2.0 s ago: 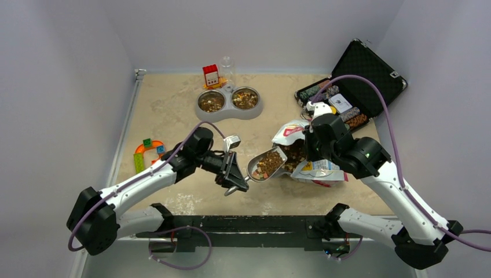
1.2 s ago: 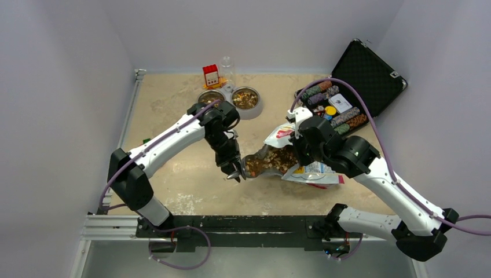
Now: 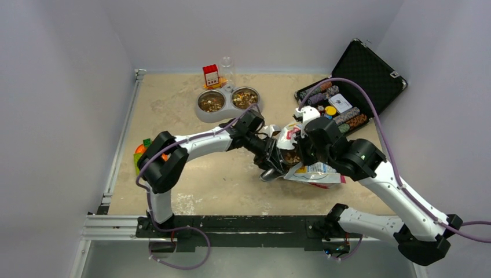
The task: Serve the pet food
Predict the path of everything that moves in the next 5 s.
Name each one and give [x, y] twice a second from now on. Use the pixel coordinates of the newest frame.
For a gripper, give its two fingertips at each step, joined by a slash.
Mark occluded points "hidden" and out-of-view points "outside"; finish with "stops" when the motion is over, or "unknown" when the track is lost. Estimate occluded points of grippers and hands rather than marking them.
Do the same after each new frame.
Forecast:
metal scoop: [286, 160] [286, 156] [282, 158] [276, 162] [267, 161] [256, 134] [237, 106] [212, 103] stops
robot's left gripper: [281, 174]/[283, 173] [275, 175]/[276, 174] [272, 177]/[273, 175] [262, 181]/[264, 179] [252, 188]/[254, 187] [247, 159]/[248, 157] [237, 126]/[237, 124] [217, 120]/[218, 117] [218, 117]/[218, 114] [217, 114]/[217, 111] [217, 106]/[217, 103]
robot's right gripper: [297, 152]/[297, 152] [304, 150]/[304, 150] [305, 150]/[305, 150] [307, 148]/[307, 148] [307, 146]/[307, 146] [308, 146]/[308, 146] [305, 147]/[305, 147] [304, 145]/[304, 145] [305, 143]/[305, 143] stops

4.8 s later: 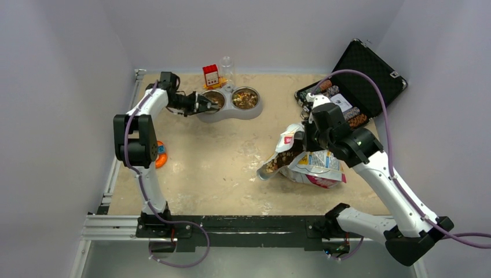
metal scoop: [213, 101] [210, 99] [210, 100] [210, 99] [210, 98] [210, 98] [221, 105] [240, 142] [260, 169] [270, 168] [271, 166]
robot's left gripper: [217, 108]/[217, 105] [216, 98]/[216, 95] [217, 100]/[217, 97] [219, 98]/[219, 95] [219, 100]/[219, 97] [220, 97]/[219, 95] [221, 110]/[222, 106] [239, 180]/[241, 179] [243, 198]/[245, 198] [264, 189]/[267, 188] [259, 184]/[263, 183]
robot's right gripper: [304, 141]/[304, 141] [304, 138]/[304, 138] [304, 137]/[304, 137] [304, 137]/[304, 137] [304, 137]/[304, 137] [304, 137]/[304, 137] [305, 137]/[305, 137] [307, 139]/[307, 139] [303, 147]/[303, 147] [299, 153]/[299, 153] [299, 153]/[299, 153]

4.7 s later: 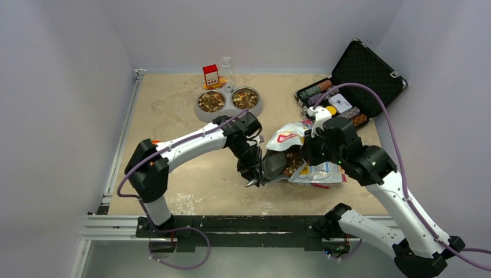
metal scoop: [272, 167] [271, 165] [279, 164] [296, 160] [293, 160] [284, 164] [272, 172] [270, 169] [269, 166] stops
robot's left gripper: [260, 186]/[264, 185] [261, 183]/[264, 182] [279, 180]/[282, 178] [296, 174]/[298, 172] [286, 179]/[287, 178] [275, 186]/[276, 185] [261, 195]/[263, 194] [255, 192]/[260, 190] [248, 185]/[255, 183] [252, 181]/[255, 180] [257, 180]/[259, 178]
robot's right gripper: [299, 153]/[300, 153] [298, 153]/[298, 153] [297, 152]/[298, 152] [303, 153]/[303, 153] [305, 154]/[305, 154] [306, 155]/[306, 155] [300, 156]/[301, 156] [292, 156]/[292, 156] stops

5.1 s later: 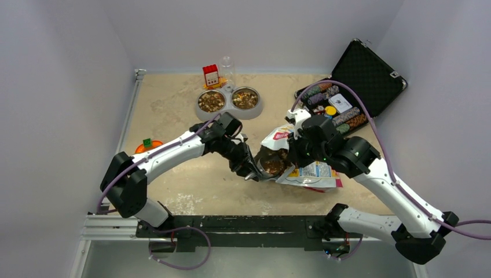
metal scoop: [272, 165] [278, 162] [281, 163] [280, 165] [275, 166] [264, 168] [258, 140] [252, 114] [245, 100] stops
robot's left gripper: [259, 179]/[262, 177] [280, 173]/[282, 171] [274, 177]/[276, 176] [266, 186]/[267, 185] [265, 187]/[266, 186] [248, 197]/[248, 195] [241, 177]/[242, 175] [250, 125]/[251, 122] [248, 114]/[249, 111] [248, 115]/[249, 112] [249, 109]/[250, 105]
robot's right gripper: [287, 158]/[287, 158] [286, 157]/[286, 157] [291, 157]/[291, 157] [299, 158]/[299, 158] [299, 157]/[299, 156] [300, 151]/[300, 151] [300, 148]/[300, 148] [302, 148]/[302, 148] [303, 144]/[304, 144] [311, 141]/[311, 141] [311, 140]/[312, 140]

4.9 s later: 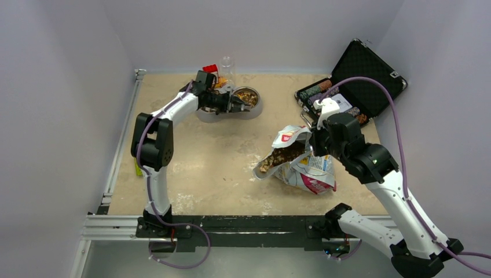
metal scoop: [245, 100] [244, 95] [244, 97] [242, 94] [242, 94] [244, 99] [243, 99] [235, 101] [212, 108] [190, 115] [183, 120]
robot's left gripper: [249, 110]/[250, 107] [251, 98]/[251, 94] [250, 100]/[250, 97] [251, 97]/[251, 93] [252, 96]/[252, 93] [252, 96]/[252, 93] [251, 100]/[252, 97] [244, 120]/[245, 117] [198, 141]/[200, 138] [194, 134]/[196, 132] [187, 143]/[198, 133]

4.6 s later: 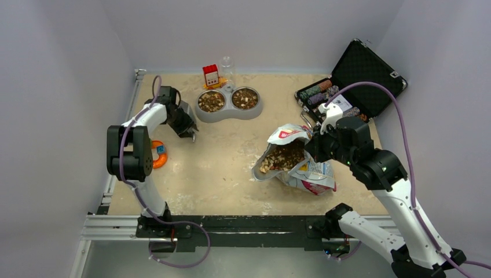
metal scoop: [189, 118] [181, 121] [179, 123] [179, 123] hidden hidden hidden hidden [179, 123] stops
pet food bag: [295, 161] [295, 161] [296, 162] [290, 161] [258, 162] [235, 162] stops
robot's left gripper: [192, 136]/[197, 131] [203, 145]/[214, 139] [250, 158]/[263, 160] [266, 155]/[266, 155] [224, 149]/[224, 149] [211, 156]/[211, 156] [213, 153]/[213, 153] [197, 161]/[210, 137] [206, 150]/[212, 134] [206, 139]/[206, 139] [205, 143]/[205, 143]
robot's right gripper: [306, 146]/[306, 146] [304, 148]/[304, 147] [302, 150]/[302, 150] [299, 152]/[299, 152] [244, 165]/[261, 150] [240, 198]/[256, 177] [250, 188]/[261, 171] [261, 176]/[261, 176] [261, 177]/[261, 176] [276, 176]/[276, 176] [235, 178]/[248, 154]

